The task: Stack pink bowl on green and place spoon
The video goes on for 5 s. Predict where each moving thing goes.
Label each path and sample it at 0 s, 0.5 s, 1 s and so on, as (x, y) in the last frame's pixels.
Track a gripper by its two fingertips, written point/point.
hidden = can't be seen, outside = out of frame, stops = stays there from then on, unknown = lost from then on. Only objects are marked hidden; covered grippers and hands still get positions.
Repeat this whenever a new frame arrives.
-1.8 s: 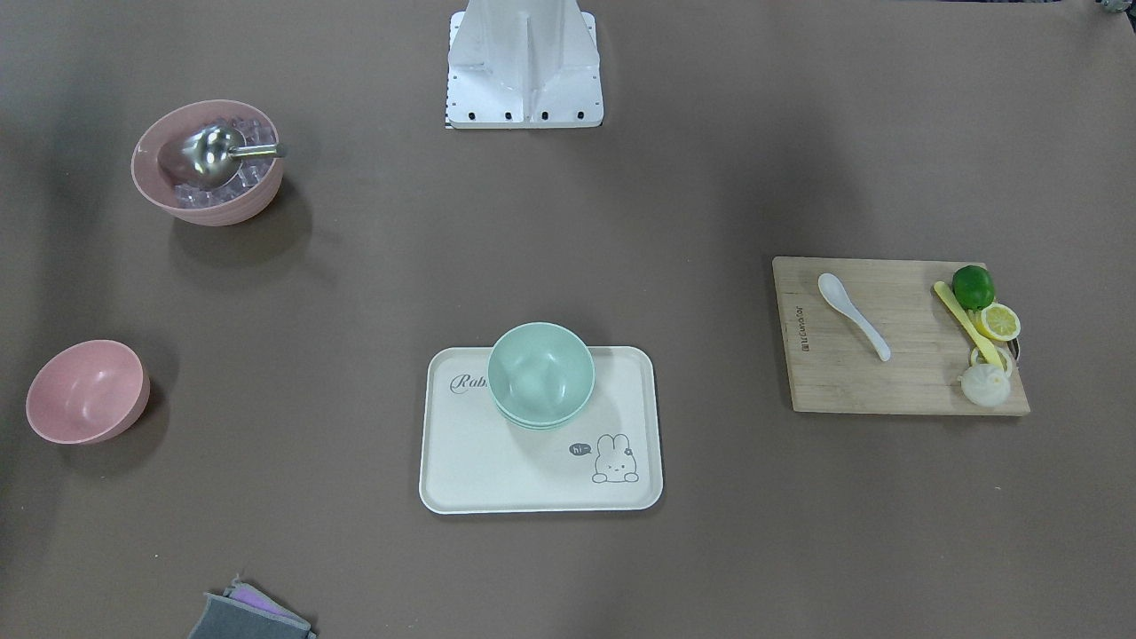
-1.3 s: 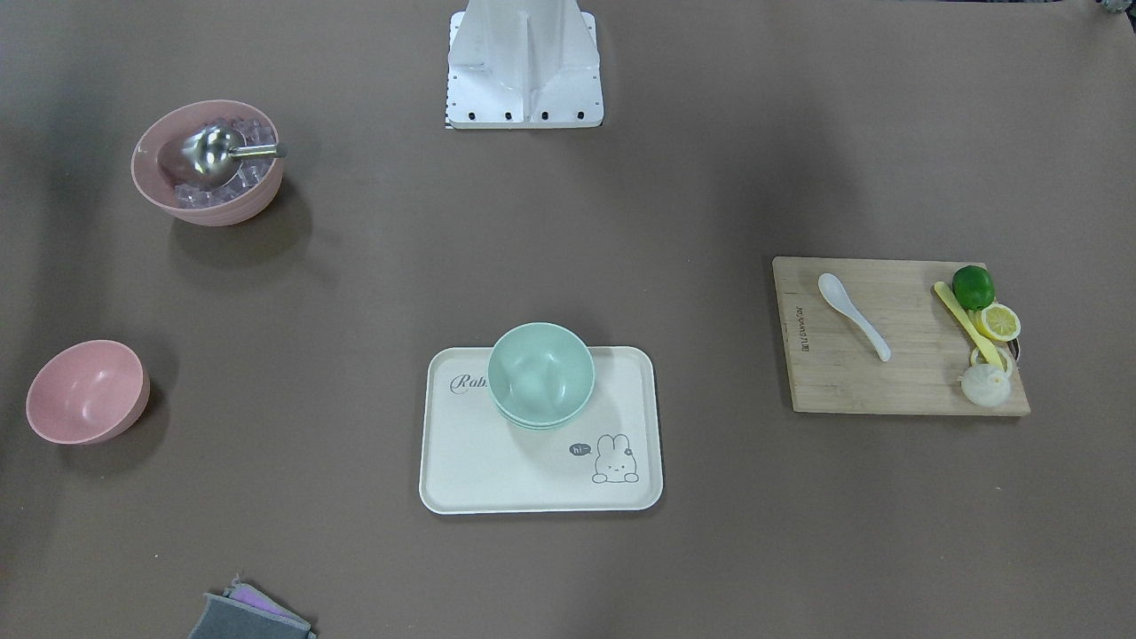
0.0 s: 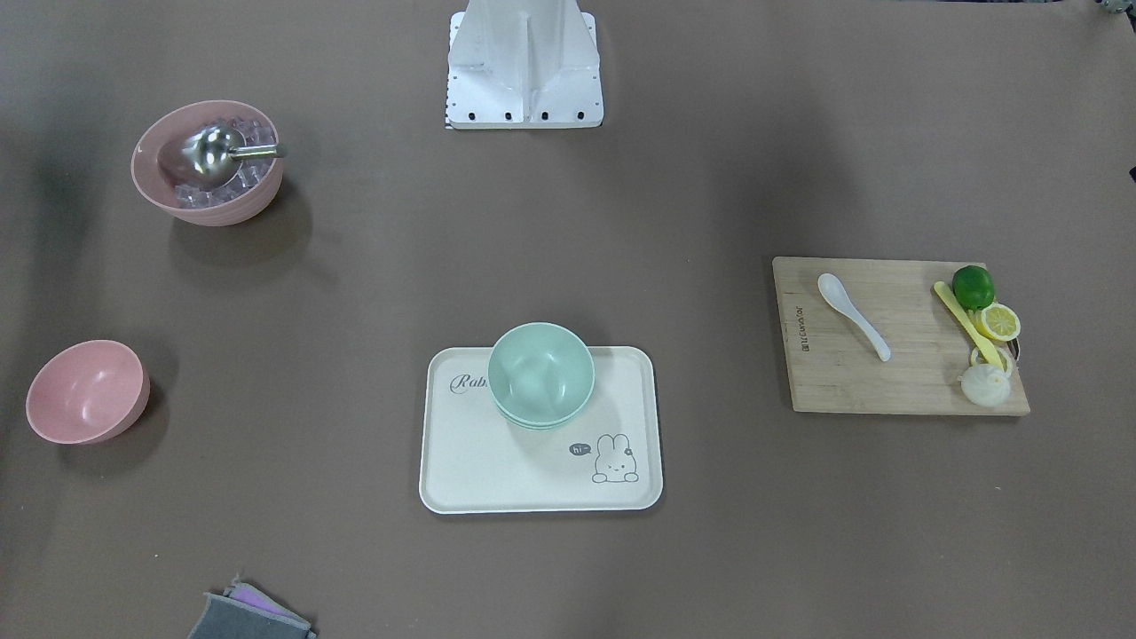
empty pink bowl: (87, 392) (87, 392) (89, 392) (136, 384) (183, 377) (250, 367) (374, 352) (497, 337) (532, 346) (537, 362) (538, 366)
white spoon: (852, 314) (852, 314) (852, 314) (852, 314) (852, 314) (852, 314) (852, 314) (852, 314) (852, 314) (852, 314) (815, 320)
robot's left gripper: outside outside/(1098, 202) outside/(1088, 204) outside/(1077, 208) (1124, 215)/(1061, 214) (1058, 235)/(997, 241) (1041, 247)/(980, 253) (1038, 253)/(978, 259) (981, 276)/(925, 289) (893, 298)/(844, 316) (876, 317)/(846, 331)
robot's right gripper: outside (10, 342)/outside (71, 388)/(6, 403) (70, 396)/(37, 403) (83, 401)/(80, 402) (236, 361)/(233, 361) (421, 322)/(418, 322) (479, 331)/(476, 331) (494, 339)/(491, 339) (502, 340)/(478, 337) (508, 331)/(448, 327)

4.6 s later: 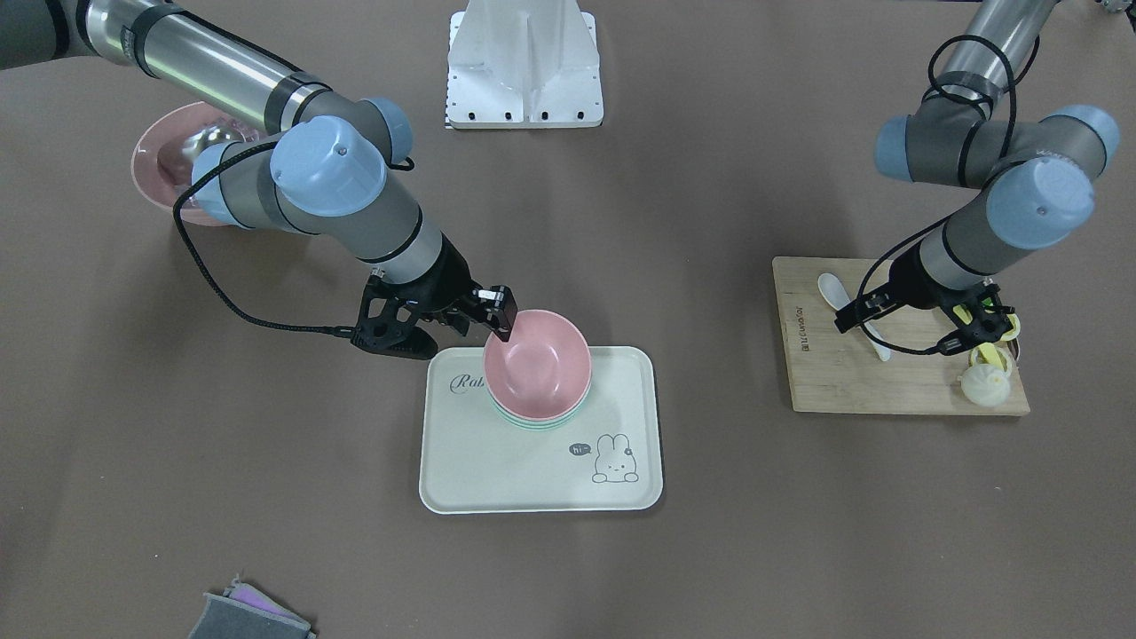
white spoon: (852, 314) (806, 322) (759, 329) (706, 342) (628, 373) (568, 395) stops
robot's left gripper: (888, 303)/(842, 322) (871, 319)/(847, 331) (833, 332)/(831, 333) (704, 353)/(701, 354) (576, 377)/(572, 379) (585, 364)/(550, 381) (733, 306)/(682, 315) (958, 286)/(902, 280) (1126, 252)/(1061, 237) outside/(1096, 230) outside/(1101, 240)
robot's right gripper: (504, 339)/(472, 336) (507, 330)/(448, 325) (478, 322)/(419, 318) (355, 329)/(298, 323) (286, 331)/(229, 328) (273, 334)/(217, 330) (183, 339)/(126, 338) outside outside outside outside

